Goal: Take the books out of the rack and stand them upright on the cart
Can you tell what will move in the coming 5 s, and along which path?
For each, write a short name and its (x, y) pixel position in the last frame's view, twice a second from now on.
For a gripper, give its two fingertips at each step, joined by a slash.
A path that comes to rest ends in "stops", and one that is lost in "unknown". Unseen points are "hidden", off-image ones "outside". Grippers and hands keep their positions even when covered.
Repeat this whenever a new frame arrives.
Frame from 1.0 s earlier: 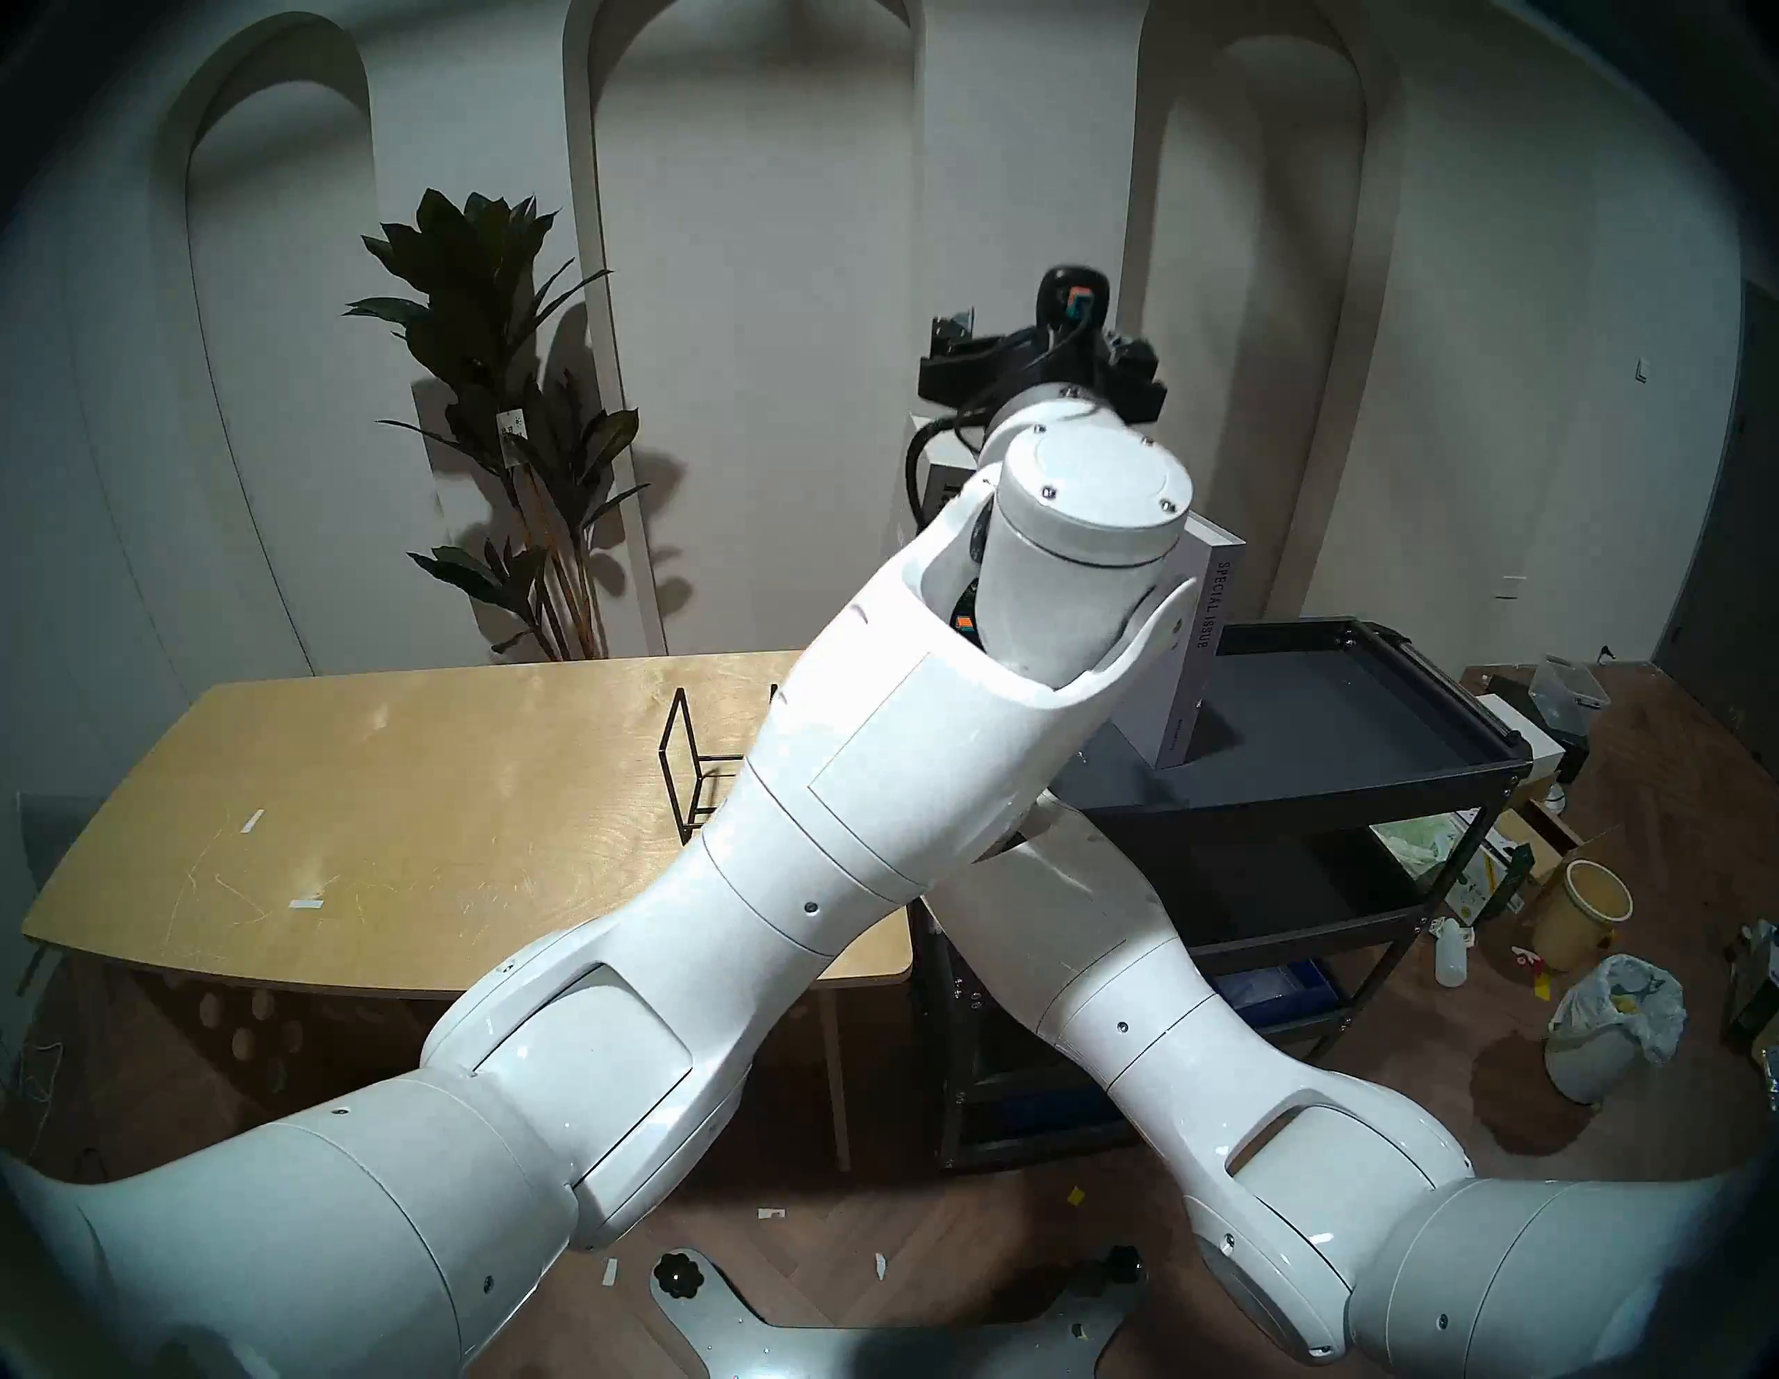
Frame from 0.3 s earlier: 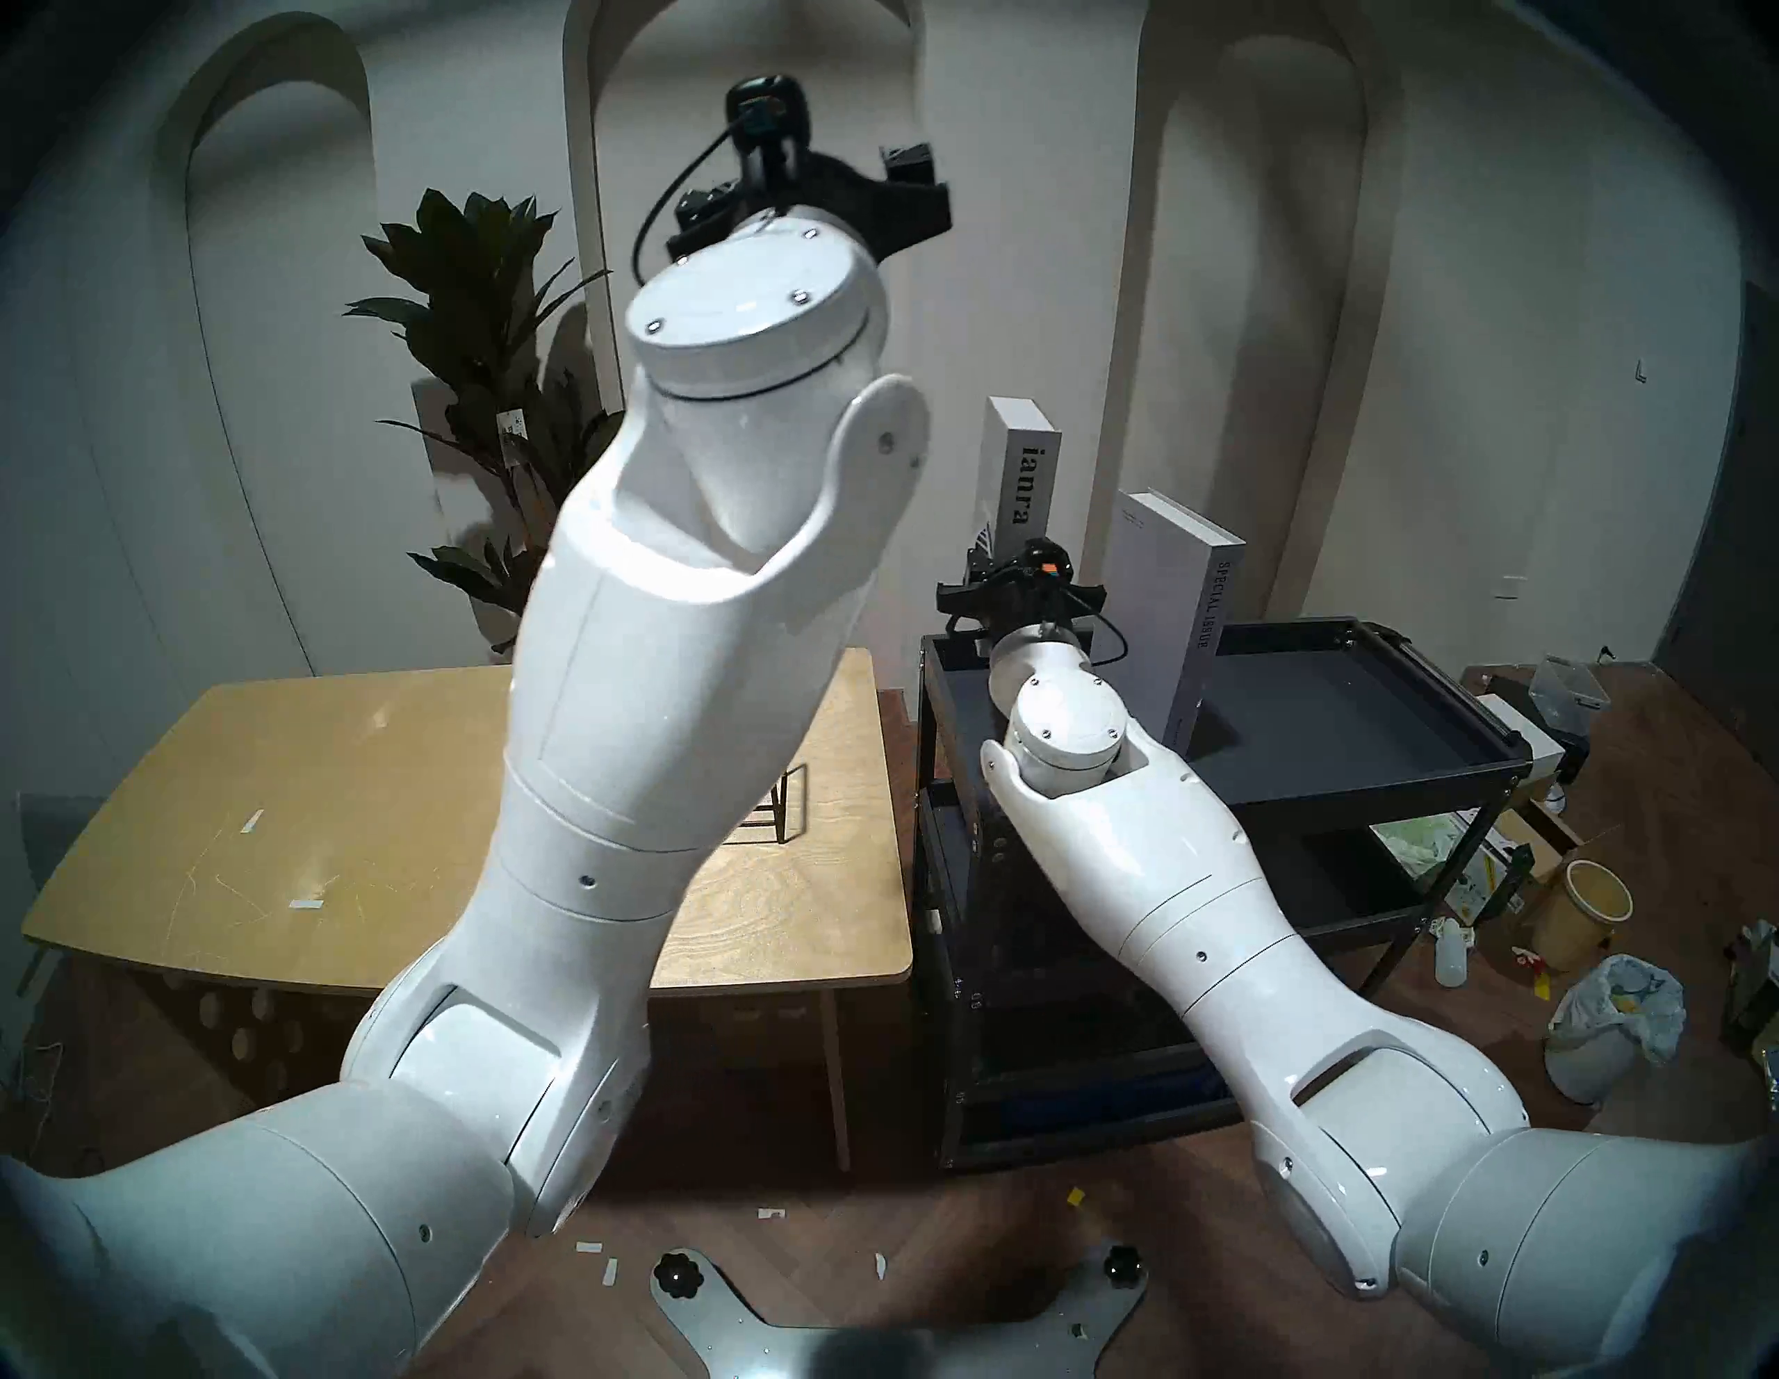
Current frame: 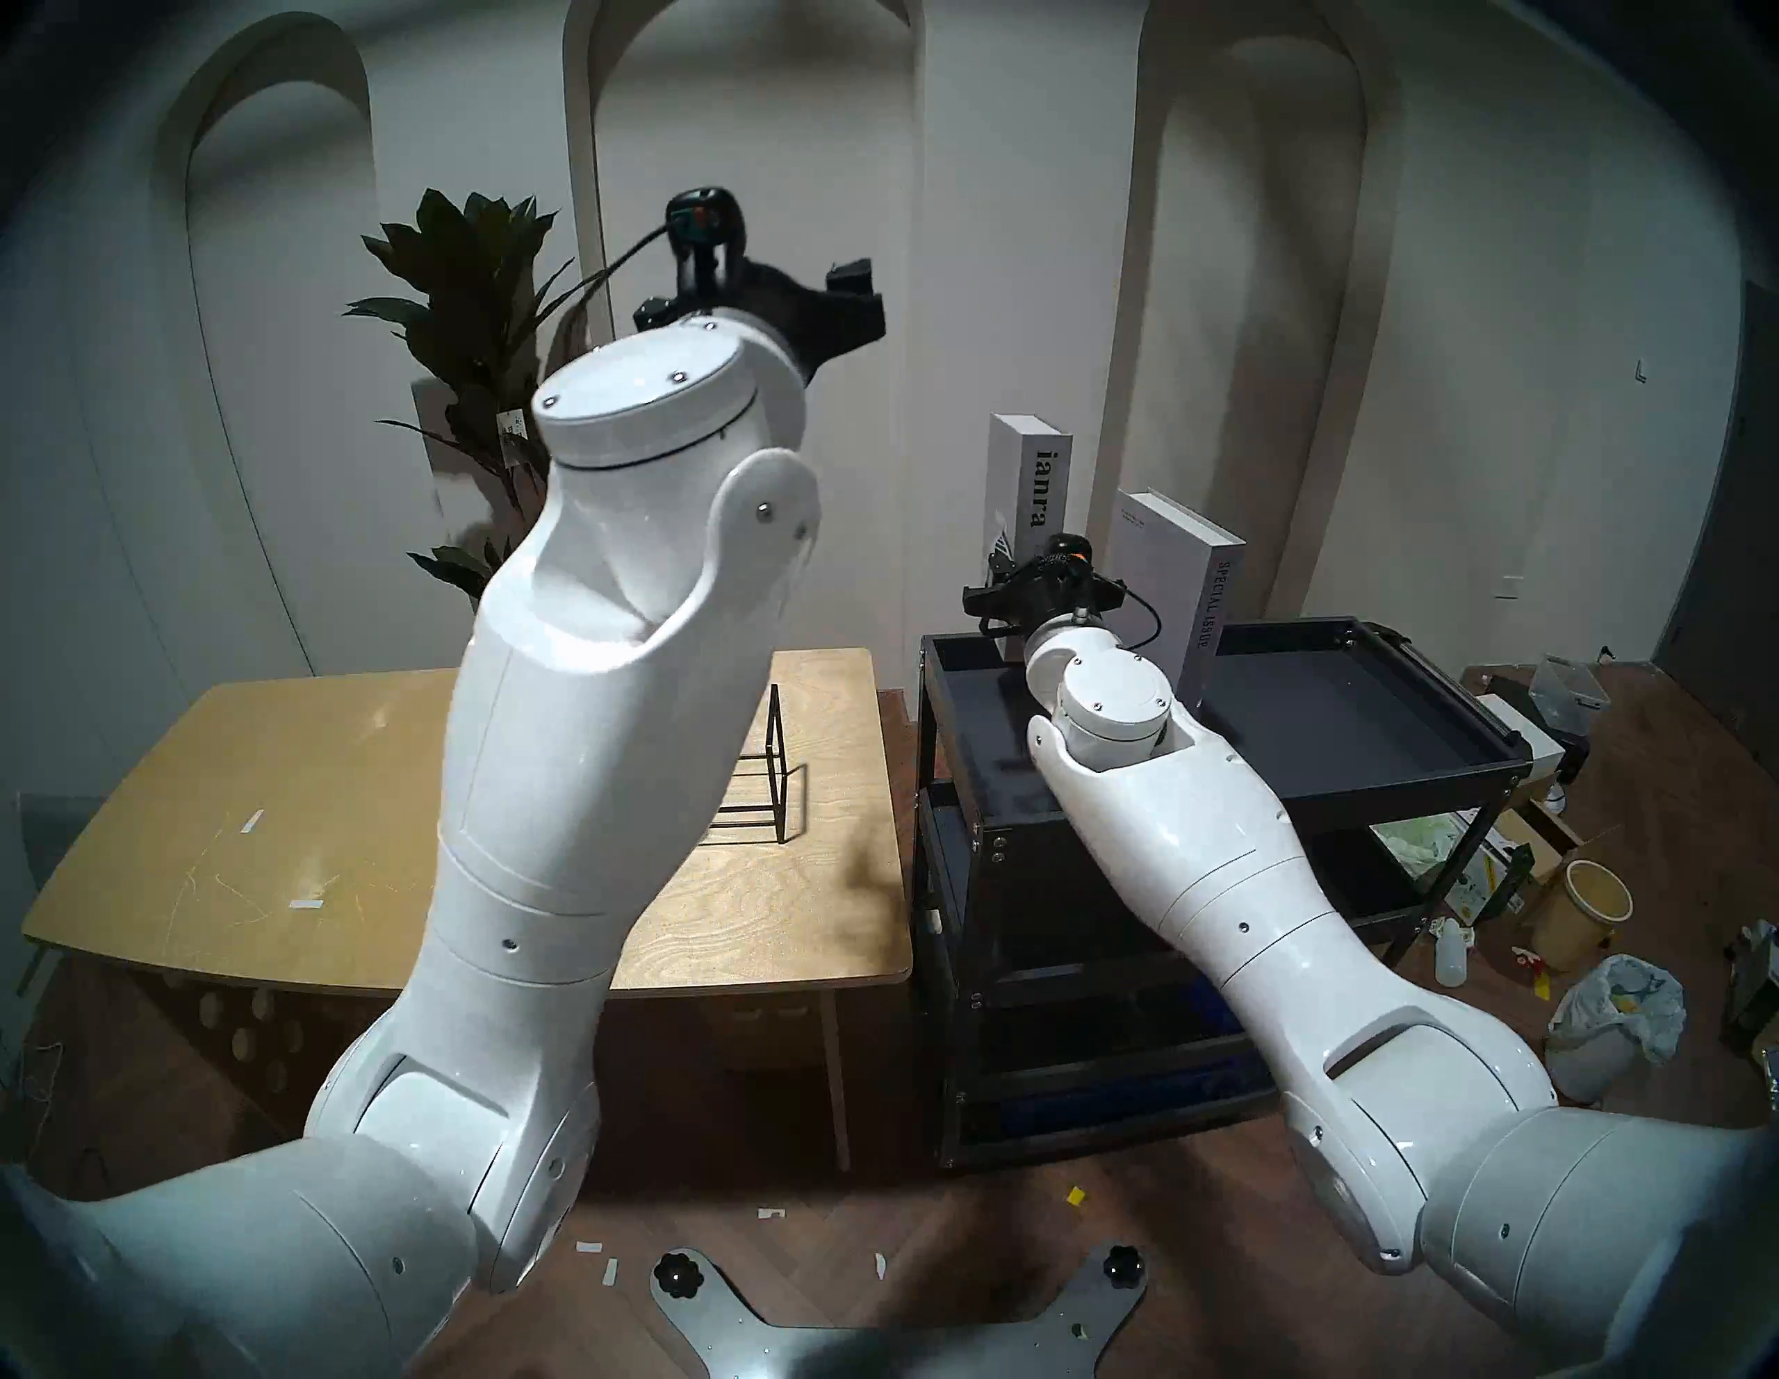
white book with black spine lettering: (1023, 534) (1025, 575) (1026, 620) (1020, 628) (1034, 639) (1040, 645) (1045, 651) stops
robot's left gripper: (709, 284)/(824, 263) (706, 391)/(811, 377) (706, 415)/(810, 402) (694, 423)/(798, 410) (694, 433)/(797, 419) (707, 440)/(811, 428) (709, 447)/(812, 435) (708, 449)/(811, 437) (692, 474)/(794, 467) (607, 531)/(708, 529) (537, 593)/(631, 586)
robot's right gripper: (1024, 534)/(985, 535) (1011, 578)/(976, 584) (1029, 612)/(996, 619) (1023, 625)/(990, 633) (1036, 640)/(1003, 648) (1049, 671)/(1015, 678) (1060, 674)/(1000, 683) (1083, 632)/(1017, 626) (1090, 630)/(1021, 619) (1104, 619)/(1032, 606) (1057, 645)/(979, 637)

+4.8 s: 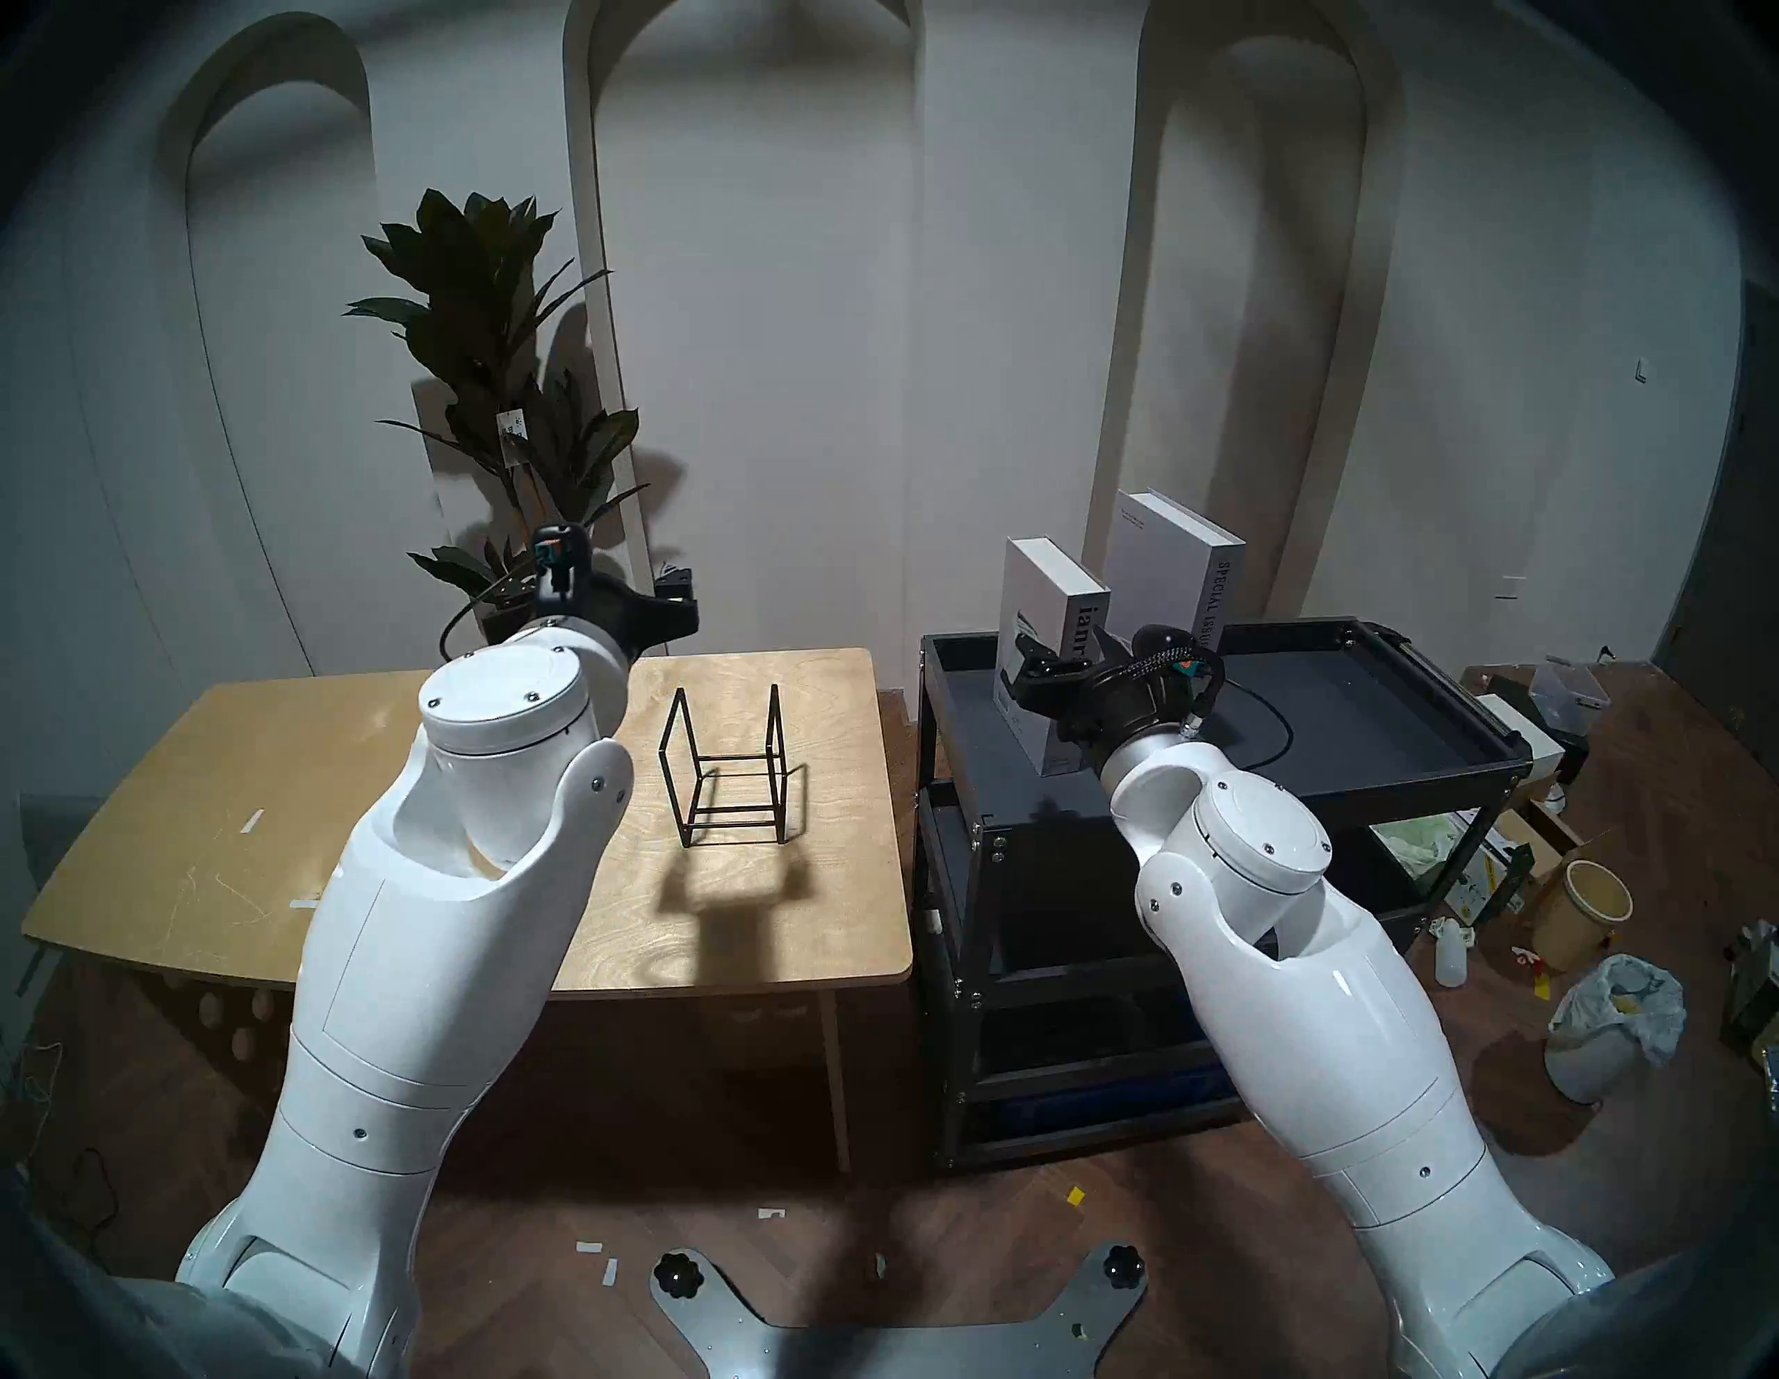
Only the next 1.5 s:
robot's left gripper: (560, 572)/(656, 567) (516, 613)/(606, 605) (517, 626)/(600, 622) (524, 621)/(602, 619)
robot's right gripper: (1080, 629)/(1005, 618) (1036, 669)/(953, 664) (1009, 683)/(926, 682) (1007, 636)/(929, 639)

